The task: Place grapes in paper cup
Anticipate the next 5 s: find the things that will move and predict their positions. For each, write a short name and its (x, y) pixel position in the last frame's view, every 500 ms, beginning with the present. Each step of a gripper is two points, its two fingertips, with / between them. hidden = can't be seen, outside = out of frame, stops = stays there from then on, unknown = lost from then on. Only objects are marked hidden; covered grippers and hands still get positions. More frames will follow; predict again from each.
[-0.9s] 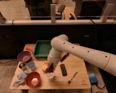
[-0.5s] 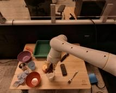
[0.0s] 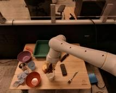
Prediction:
bunch of dark red grapes: (49, 69) (49, 69) (49, 70) (47, 71) (46, 74) (46, 76) stops
white paper cup: (51, 75) (51, 75) (50, 75) (50, 77) (51, 79) (52, 81) stops
yellow-red apple: (46, 68) (46, 68) (46, 68) (46, 68) (46, 68) (46, 68) (43, 69) (41, 69) stops
robot's right gripper: (50, 69)/(47, 68) (55, 70)/(42, 67) (56, 70)/(42, 66) stops

